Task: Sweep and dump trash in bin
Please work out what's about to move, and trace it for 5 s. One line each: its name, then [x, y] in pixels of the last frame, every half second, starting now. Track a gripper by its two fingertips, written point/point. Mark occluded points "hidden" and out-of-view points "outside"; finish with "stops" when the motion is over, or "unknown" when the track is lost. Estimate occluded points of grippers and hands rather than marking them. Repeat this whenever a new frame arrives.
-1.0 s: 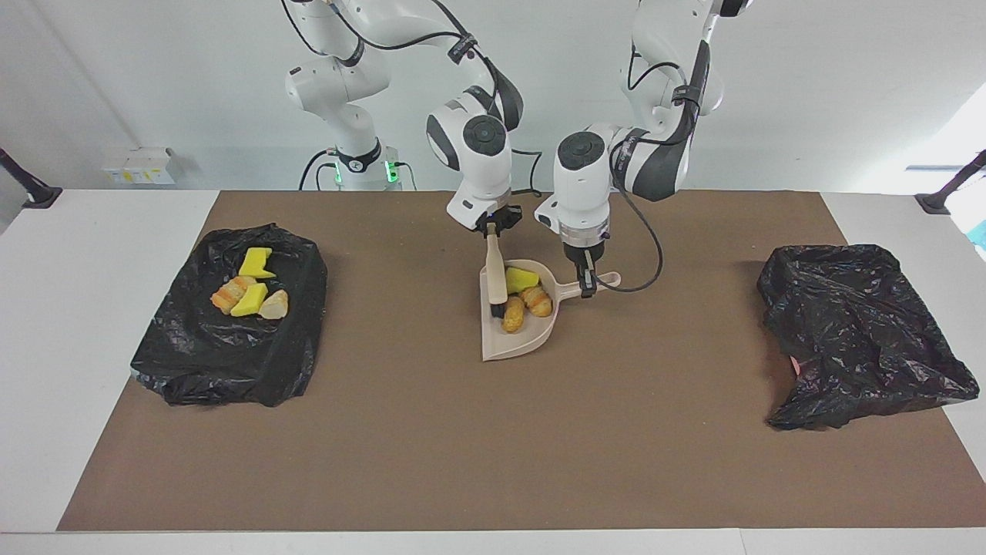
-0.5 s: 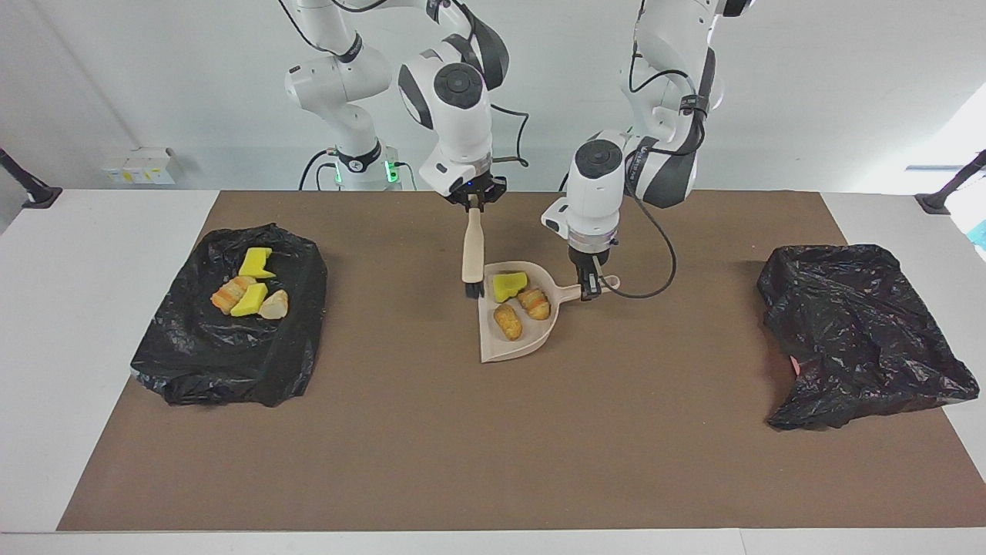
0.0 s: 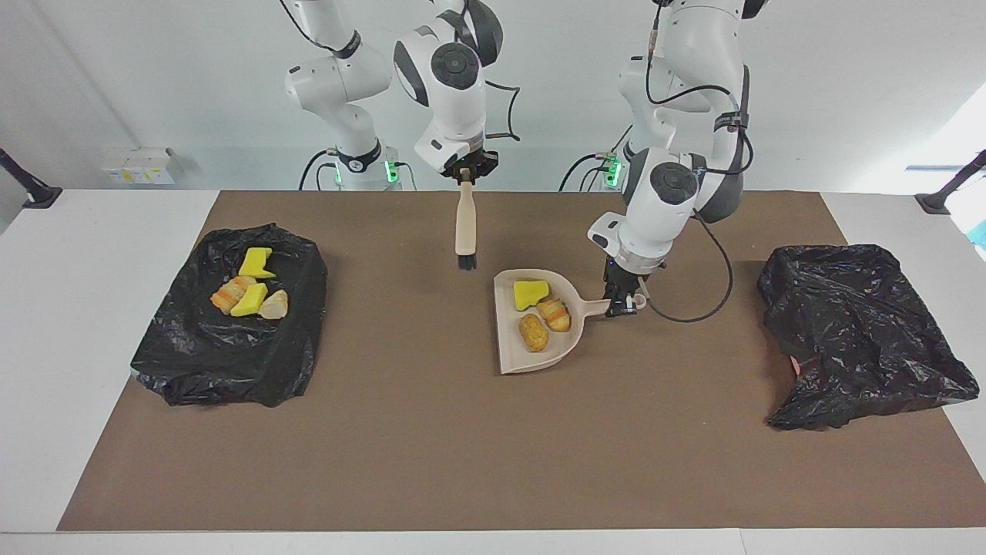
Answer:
beige hand brush: [465, 222] [478, 223] [486, 227] stops
beige dustpan: [541, 318] [584, 334] [645, 334] [733, 314] [817, 293] [879, 287] [924, 297] [941, 289] [933, 279] [870, 278] [766, 285]
yellow sponge piece: [530, 293] [571, 308] [629, 306] [712, 285] [793, 265] [849, 262] [870, 277] [858, 279] [867, 285] hidden [867, 285]
small toy croissant: [555, 315] [597, 330] [656, 328] [740, 309] [823, 287] [884, 279] [895, 298] [864, 313] [853, 318] stops
golden brown nugget: [533, 333] [578, 350] [641, 351] [730, 331] [816, 309] [876, 305] [873, 334] [845, 342] stops
robot's left gripper: [607, 304]/[610, 316] [646, 322]/[650, 335] [714, 321]/[721, 334] [813, 294]/[822, 308] [896, 267]/[907, 279] [959, 245]/[971, 258] outside outside outside [949, 224]/[959, 238] [838, 230]/[850, 242]
robot's right gripper: [460, 182]/[472, 182] [480, 184]/[490, 183] [478, 195]/[488, 194] [482, 202]/[491, 202] [479, 206]/[506, 204] [454, 230]/[496, 230] [410, 248]/[455, 252] [377, 244]/[424, 249] [320, 227]/[371, 233] [242, 185]/[297, 191] [221, 159]/[277, 164]

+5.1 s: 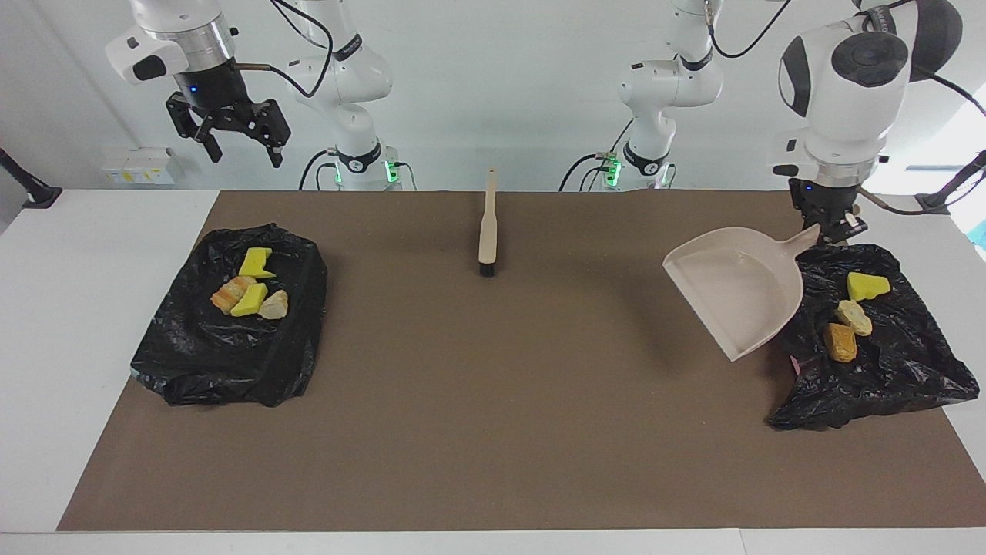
beige dustpan: [739, 287] [664, 301] [629, 313] [530, 331] [488, 351] stops
robot's left gripper: [808, 230]/[820, 242] [712, 236]/[727, 244] [617, 252]/[631, 258] [529, 269]/[542, 273] [497, 288]/[511, 290] [525, 301]/[568, 305] [623, 332]/[670, 338] [709, 310]/[758, 313] [759, 263]/[808, 264] [763, 229]/[814, 232] [758, 210]/[810, 214]

